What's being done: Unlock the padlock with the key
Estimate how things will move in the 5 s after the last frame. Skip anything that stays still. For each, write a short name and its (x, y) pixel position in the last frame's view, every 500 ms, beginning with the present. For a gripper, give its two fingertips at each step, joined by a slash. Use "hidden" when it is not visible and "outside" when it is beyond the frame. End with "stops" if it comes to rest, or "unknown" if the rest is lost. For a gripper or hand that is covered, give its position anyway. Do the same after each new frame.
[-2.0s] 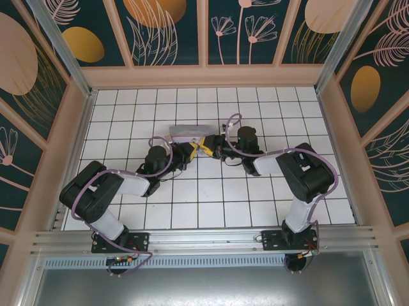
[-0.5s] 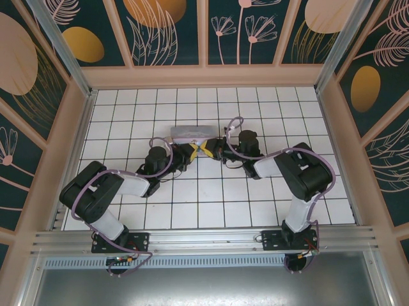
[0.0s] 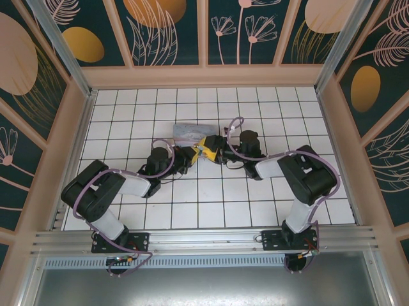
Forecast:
robot's right gripper: (201, 142)/(203, 150) (203, 147)/(207, 154) (206, 150)/(208, 154) (204, 151)/(206, 155) (206, 154)/(206, 154) (200, 148)/(200, 148) (199, 145)/(199, 145) (201, 144)/(203, 153) (206, 160)/(213, 168) (206, 157)/(215, 154) (211, 167)/(220, 161)

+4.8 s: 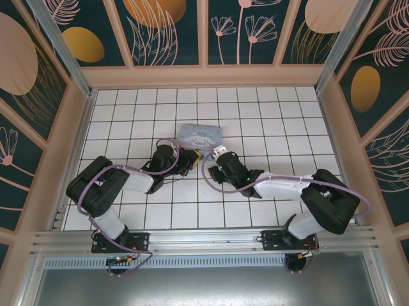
robot's right gripper: (212, 167)/(221, 162) (209, 167)/(218, 161) (207, 162)/(216, 156) (207, 156)/(212, 153) (206, 157)/(208, 155) (212, 164)/(219, 159) (210, 165)/(220, 157) (205, 161)/(213, 153) (205, 157)/(211, 152) (203, 156)/(205, 155) (201, 157)/(212, 151)

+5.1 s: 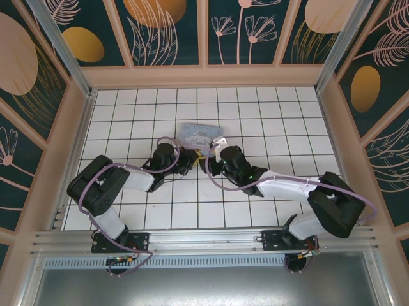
robot's left gripper: (200, 157)/(200, 156) (197, 163)/(198, 162) (194, 167)/(199, 162) (185, 163)/(197, 153) (176, 149)/(192, 139) (160, 138)/(179, 129) (154, 133)/(175, 126) (154, 133)/(175, 126) (153, 130)/(174, 122) (155, 131)/(175, 122) (156, 130)/(176, 121)
robot's right gripper: (202, 158)/(214, 152) (201, 159)/(212, 159) (210, 157)/(219, 160) (208, 153)/(217, 157) (207, 140)/(216, 143) (214, 149)/(223, 151) (203, 154)/(214, 154) (202, 154)/(214, 154) (200, 159)/(210, 158) (199, 156)/(208, 156) (200, 156)/(206, 156)

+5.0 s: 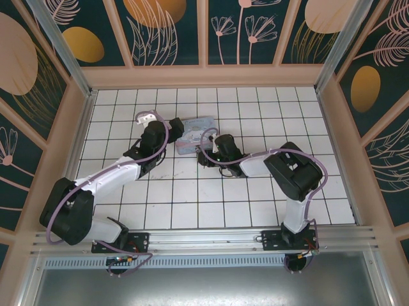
small blue padlock: (199, 155) (199, 154) (201, 154) (203, 155) (204, 155) (205, 154) (206, 153) (206, 151) (207, 148) stops
small metal keys: hidden (203, 164) (203, 165) (204, 166) (204, 166) (204, 164) (203, 163) (204, 161) (207, 156) stops
robot's left gripper: (156, 130)/(176, 121) (157, 130)/(176, 121) (160, 130)/(180, 122) (164, 134)/(184, 129) (165, 139)/(186, 136) (167, 142)/(188, 140) stops
robot's right gripper: (200, 156)/(206, 156) (201, 155)/(202, 155) (203, 155)/(203, 155) (207, 157)/(207, 157) (208, 157)/(208, 157) (208, 156)/(208, 156) (208, 155)/(209, 155) (209, 154)/(209, 154) (212, 150)/(212, 150) (215, 149)/(215, 149) (211, 148)/(215, 152)

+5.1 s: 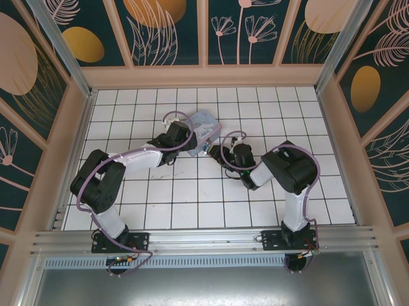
robot's right gripper: (211, 148)/(215, 152) (205, 147)/(210, 149) (204, 146)/(210, 149) (201, 146)/(209, 149) (207, 150)/(208, 151) (210, 152)/(210, 152) (206, 147)/(213, 151) (203, 145)/(213, 147) (200, 146)/(209, 146) (201, 148)/(206, 149) (207, 150)/(207, 150)

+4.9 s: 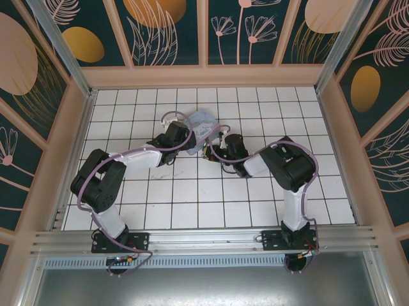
small blue padlock: (206, 147) (208, 148) (208, 147) (209, 146) (211, 142) (213, 137) (216, 136) (214, 147) (205, 167) (202, 175) (202, 175)
small metal keys: (204, 156) (205, 156) (205, 155) (205, 153) (207, 150) (208, 144) (211, 142) (209, 153) (201, 173) (199, 182) (200, 182)
robot's left gripper: (169, 141)/(189, 137) (169, 141)/(190, 137) (170, 141)/(190, 138) (171, 141)/(191, 137) (172, 141)/(192, 137) (172, 140)/(192, 136) (172, 140)/(192, 136) (171, 143)/(192, 139) (169, 143)/(190, 140) (162, 135)/(184, 132) (120, 114)/(148, 108)
robot's right gripper: (206, 150)/(206, 150) (209, 151)/(209, 151) (209, 148)/(209, 149) (210, 147)/(210, 147) (212, 145)/(212, 145) (211, 137)/(211, 137) (218, 134)/(218, 134) (210, 153)/(210, 153) (196, 177)/(196, 177) (211, 161)/(222, 167) (267, 112)/(286, 123)

